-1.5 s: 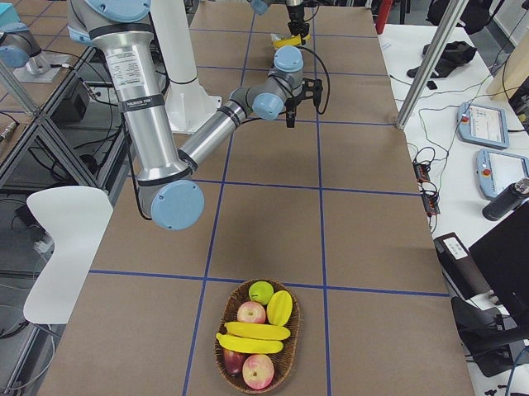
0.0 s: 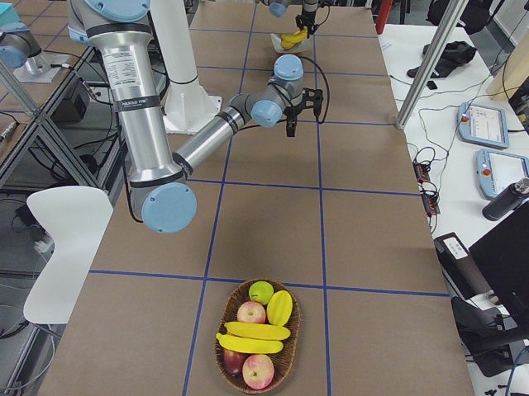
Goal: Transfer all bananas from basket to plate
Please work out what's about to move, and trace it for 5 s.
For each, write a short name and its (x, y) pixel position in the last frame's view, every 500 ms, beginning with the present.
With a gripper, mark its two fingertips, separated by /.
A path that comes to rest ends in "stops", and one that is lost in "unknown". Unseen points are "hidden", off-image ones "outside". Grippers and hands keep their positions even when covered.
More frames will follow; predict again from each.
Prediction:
robot's left gripper: (301, 34)/(306, 37) (301, 35)/(307, 39) (301, 36)/(309, 40) (302, 30)/(314, 36) (306, 22)/(318, 26) (305, 16)/(315, 18) (302, 17)/(309, 20) (297, 14)/(300, 19) (293, 10)/(291, 17) stops
robot's right gripper: (294, 114)/(292, 135) (295, 113)/(293, 134) (295, 111)/(293, 132) (295, 111)/(293, 132) (301, 124)/(298, 145) (309, 162)/(306, 184) (306, 211)/(305, 236) (300, 252)/(300, 280) (295, 269)/(296, 298) (290, 282)/(292, 312) (286, 293)/(288, 323)

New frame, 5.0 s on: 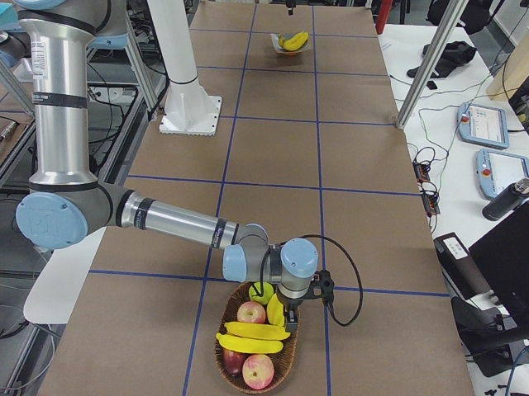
straight yellow banana: (258, 331) (258, 331) (258, 331) (258, 331) (258, 331) (258, 331) (259, 330) (263, 327) (269, 320) (296, 285) (311, 244)
curved yellow banana: (249, 344) (249, 344) (249, 344) (249, 344) (249, 344) (249, 344) (249, 343) (250, 340) (251, 336) stops
red apple: (258, 371) (258, 371) (258, 371) (258, 371) (258, 371) (258, 371) (259, 370) (262, 366) (265, 363) stops
robot's right gripper: (285, 293)/(288, 323) (280, 303)/(283, 333) (276, 308)/(279, 337) (273, 312)/(276, 340) (271, 315)/(274, 341) (269, 317)/(273, 342) (270, 321)/(272, 340) (272, 322)/(274, 336) (285, 313)/(289, 328) (314, 285)/(317, 300) (331, 236)/(332, 248)

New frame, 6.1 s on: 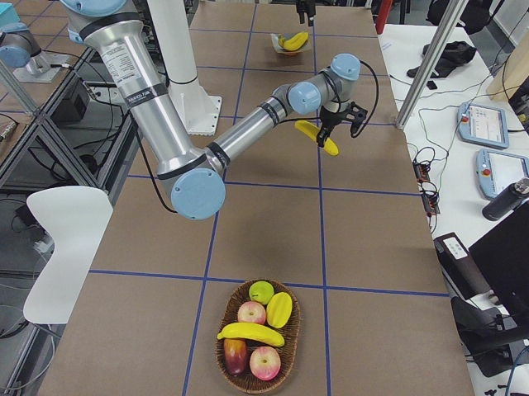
straight yellow banana: (317, 136) (313, 123) (307, 110) (301, 96) (296, 83) (293, 79) (292, 77) (292, 76) stops
robot's left gripper: (302, 23)/(309, 26) (298, 38)/(306, 41) (294, 51)/(299, 50) (288, 57)/(289, 53) (280, 63)/(277, 59) (278, 69)/(274, 65) (280, 71)/(276, 67) (281, 74)/(277, 70) (282, 75)/(278, 72) (282, 76)/(278, 74) (281, 78)/(279, 76)
robot's right gripper: (326, 139)/(321, 147) (319, 121)/(315, 129) (309, 103)/(308, 112) (302, 87)/(302, 96) (301, 78)/(302, 87) (301, 74)/(302, 83) (298, 73)/(299, 82) (297, 70)/(298, 79) stops

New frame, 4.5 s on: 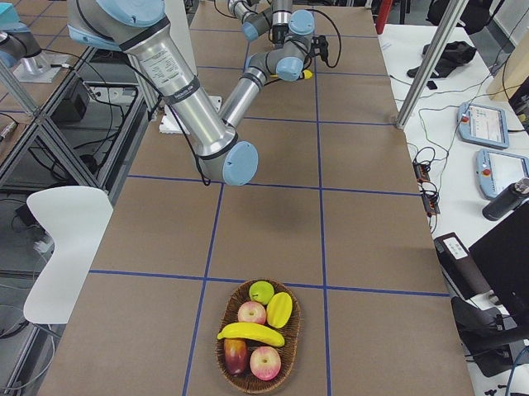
straight yellow banana: (291, 73) (290, 72) (289, 70) (288, 69) (285, 55) (290, 49) (294, 42) (298, 37) stops
robot's left gripper: (282, 76)/(278, 74) (281, 78)/(279, 76) (280, 77)/(279, 76) (279, 72)/(278, 70) (282, 57)/(282, 57) (292, 46)/(294, 48) (293, 40)/(297, 44) stops
robot's right gripper: (296, 69)/(298, 78) (296, 68)/(297, 77) (295, 64)/(297, 80) (293, 67)/(296, 87) (294, 84)/(296, 104) (296, 95)/(297, 114) (296, 100)/(297, 120) stops

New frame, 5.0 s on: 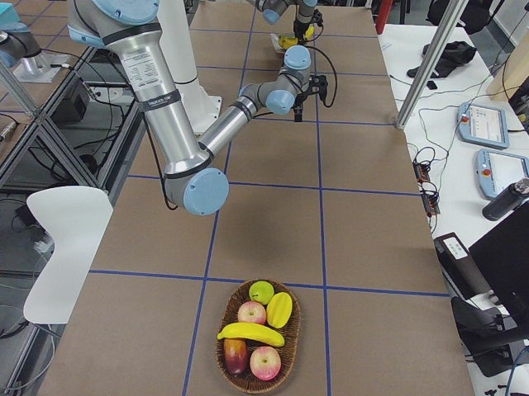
robot's left gripper: (295, 40)/(297, 46) (295, 40)/(298, 46) (295, 38)/(299, 47) (297, 33)/(303, 45) (300, 28)/(305, 38) (297, 23)/(299, 31) stops
robot's right gripper: (297, 101)/(298, 120) (297, 100)/(298, 119) (297, 99)/(298, 119) (297, 99)/(297, 119) (297, 113)/(297, 133) (305, 151)/(301, 172) (295, 205)/(291, 229) (267, 258)/(263, 286) (241, 288)/(239, 317) (233, 301)/(232, 331) (239, 309)/(238, 339)

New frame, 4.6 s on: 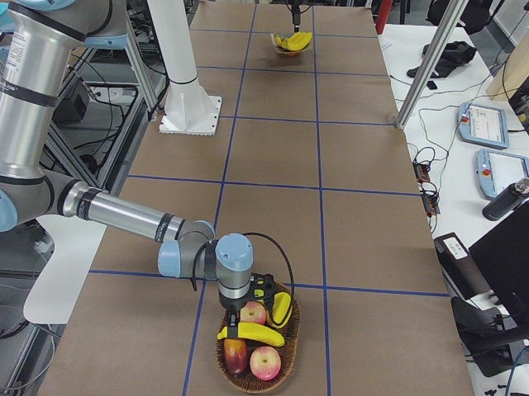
curved yellow banana: (251, 332) (251, 332) (251, 332) (252, 332) (255, 330) (264, 315) (283, 279) (297, 227) (310, 168) (316, 123) (307, 109)
robot's left gripper: (294, 24)/(295, 32) (294, 24)/(296, 32) (294, 24)/(296, 32) (294, 24)/(296, 31) (294, 23)/(296, 31) (294, 24)/(296, 32) (297, 26)/(299, 34) (300, 32)/(303, 38) (301, 42)/(306, 45) (302, 53)/(308, 55) (309, 66)/(317, 65)
robot's right gripper: (235, 303)/(233, 333) (239, 311)/(237, 340) (238, 316)/(237, 342) (239, 319)/(238, 341) (241, 324)/(241, 337) (249, 313)/(249, 326) (266, 277)/(267, 289) (294, 223)/(296, 235) (313, 159)/(314, 169) (304, 113)/(305, 122) (293, 97)/(294, 106)

